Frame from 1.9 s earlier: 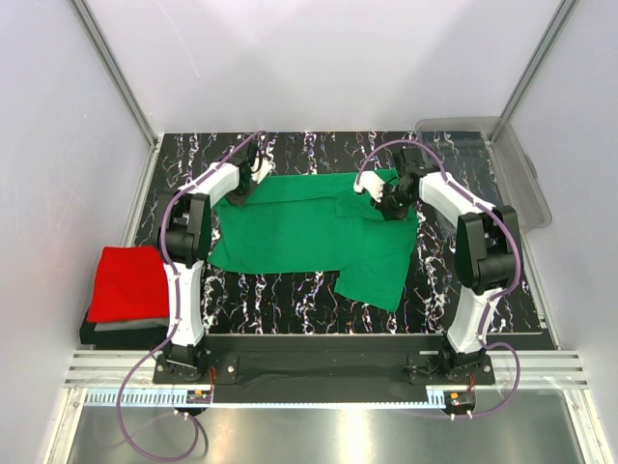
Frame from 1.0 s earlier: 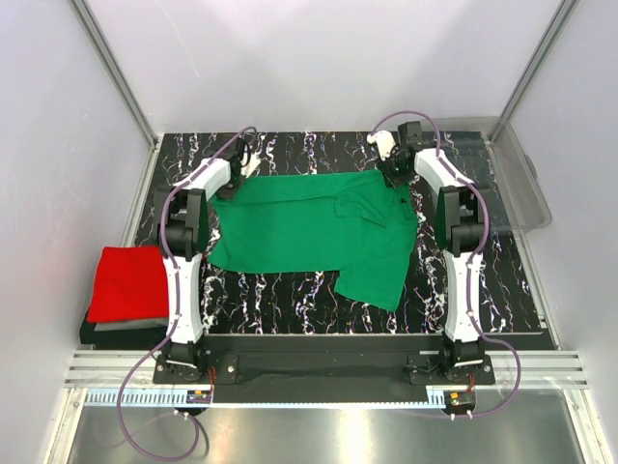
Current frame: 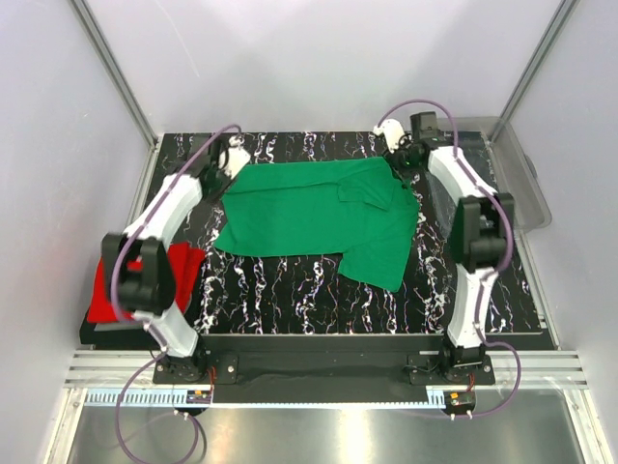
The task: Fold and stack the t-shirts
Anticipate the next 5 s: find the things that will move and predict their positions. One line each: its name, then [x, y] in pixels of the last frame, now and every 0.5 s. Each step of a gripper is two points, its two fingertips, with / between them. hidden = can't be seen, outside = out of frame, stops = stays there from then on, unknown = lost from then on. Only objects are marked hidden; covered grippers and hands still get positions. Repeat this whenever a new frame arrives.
green t-shirt: [319, 216] [319, 216] [319, 216] [319, 216] [319, 216] [319, 216] [319, 216] [319, 216] [318, 211] [316, 208] [316, 203]
robot's left gripper: [205, 191]/[214, 199] [209, 227]/[216, 234] [209, 220]/[217, 227] [204, 218]/[212, 225] [201, 218]/[209, 225] [196, 222]/[203, 228] [209, 233]/[216, 239] [216, 244]/[218, 245] [214, 241]/[214, 241] [210, 237]/[210, 237] [210, 224]/[210, 224]
robot's right gripper: [395, 176]/[399, 172] [404, 264]/[405, 258] [398, 287]/[396, 280] [397, 291]/[394, 285] [395, 290]/[393, 286] [396, 285]/[396, 285] [397, 279]/[397, 279] [396, 278]/[396, 278] [396, 244]/[396, 244] [397, 231]/[397, 231] [401, 200]/[401, 200]

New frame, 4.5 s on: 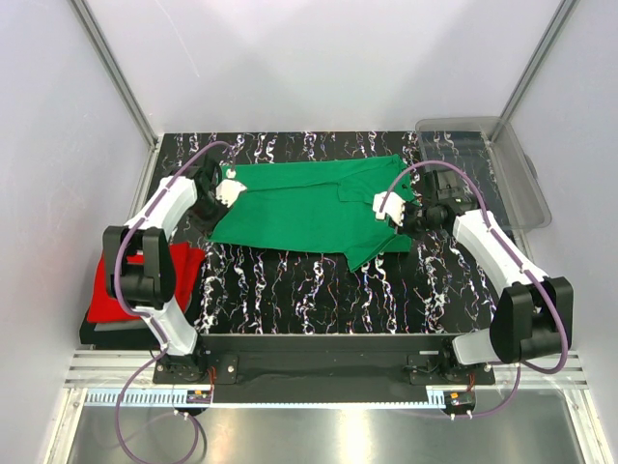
green t-shirt: [316, 208] [316, 202] [316, 197] [316, 191] stops
robot's left gripper: [210, 237]/[210, 237] [211, 222]/[211, 222] [212, 208]/[212, 208] [214, 198]/[214, 198] [215, 189]/[215, 189] [210, 184]/[217, 188] [224, 207]/[229, 210] [223, 211]/[227, 214] [223, 211]/[227, 214] [212, 202]/[222, 215] [219, 212]/[225, 223]
robot's right gripper: [397, 231]/[397, 231] [402, 196]/[402, 196] [400, 171]/[400, 171] [395, 152]/[395, 152] [392, 150]/[392, 150] [389, 147]/[393, 142] [369, 186]/[371, 182] [365, 196]/[367, 193] [343, 156]/[346, 152] [351, 162]/[355, 158] [357, 173]/[362, 168]

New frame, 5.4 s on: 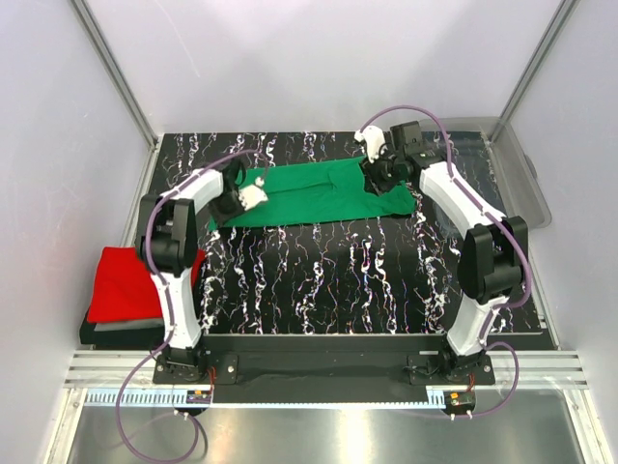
green t-shirt: [313, 192] [313, 217] [315, 234] [315, 238] [314, 240] [314, 241] [314, 241] [318, 236] stops
robot's left gripper: [222, 227]/[222, 227] [245, 289]/[245, 289] [283, 308]/[283, 308] [304, 321]/[304, 322] [346, 309]/[346, 319] [306, 314]/[307, 320] [311, 315]/[312, 321] [330, 308]/[331, 314] [332, 274]/[335, 294] [258, 288]/[276, 287] [258, 313]/[277, 307]
robot's right gripper: [366, 189]/[371, 185] [367, 202]/[373, 199] [365, 198]/[370, 196] [353, 183]/[358, 181] [338, 178]/[345, 175] [351, 172]/[359, 169] [349, 205]/[356, 202] [342, 189]/[349, 186] [353, 184]/[368, 178] [365, 298]/[381, 306] [361, 304]/[377, 313]

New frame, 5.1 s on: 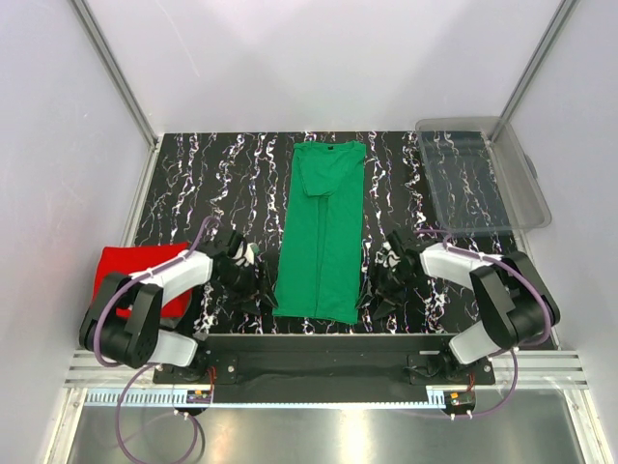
green t-shirt: [322, 233] [322, 233] [322, 233] [322, 229] [323, 211] [324, 204] stops
robot's left gripper: [260, 313]/[277, 306] [267, 312]/[278, 307] [272, 311]/[279, 308] [275, 305]/[275, 305] [281, 255]/[281, 255] [290, 212]/[290, 212] [269, 212]/[280, 210] [273, 250]/[285, 245] [279, 249]/[287, 245] [286, 249]/[286, 249] [289, 234]/[289, 234]
robot's right gripper: [357, 308]/[372, 316] [350, 312]/[363, 319] [346, 315]/[353, 318] [350, 311]/[350, 311] [356, 262]/[356, 262] [357, 218]/[357, 218] [358, 225]/[371, 233] [359, 251]/[370, 259] [352, 251]/[361, 258] [356, 254]/[356, 254] [358, 245]/[358, 245]

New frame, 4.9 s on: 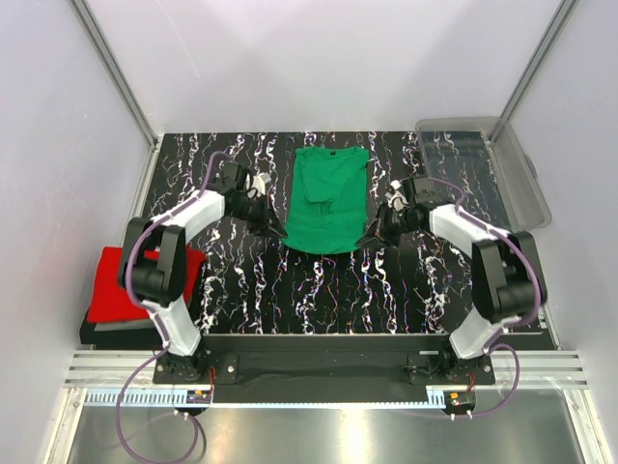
green t-shirt: [327, 201] [332, 213] [333, 208] [334, 201] [336, 194] [337, 188] [318, 222] [298, 257] [267, 287] [226, 296] [209, 287]
robot's left gripper: [288, 236]/[288, 236] [289, 240]/[289, 240] [297, 204]/[297, 204] [295, 155]/[309, 155] [283, 163]/[304, 165] [294, 191]/[313, 190] [315, 196]/[316, 196] [296, 224]/[296, 224] [233, 290]/[233, 290] [197, 280]/[197, 280] [190, 266]/[190, 266]
robot's right gripper: [357, 245]/[357, 245] [364, 253]/[364, 253] [369, 214]/[369, 214] [359, 157]/[371, 166] [362, 150]/[373, 157] [361, 171]/[371, 178] [360, 179]/[371, 187] [371, 179]/[385, 186] [379, 187]/[394, 190] [380, 193]/[396, 196] [381, 198]/[395, 200]

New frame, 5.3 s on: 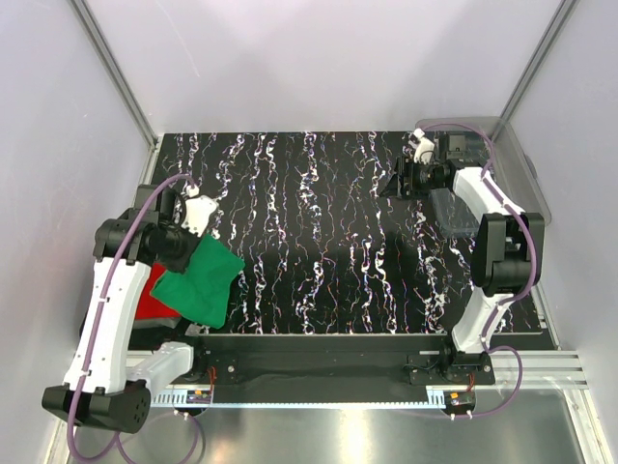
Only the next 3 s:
green t-shirt: [199, 280] [180, 273] [164, 271] [156, 274] stops
robot's left gripper: [187, 263]/[187, 263] [168, 263]/[168, 263] [131, 241]/[131, 241] [109, 273]/[109, 273] [105, 261]/[105, 261] [97, 225]/[137, 235] [181, 197]/[214, 202]
robot's right gripper: [381, 196]/[395, 197] [376, 196]/[390, 197] [375, 198]/[389, 199] [374, 198]/[388, 199] [373, 201]/[387, 203] [373, 199]/[394, 199] [375, 187]/[403, 184]

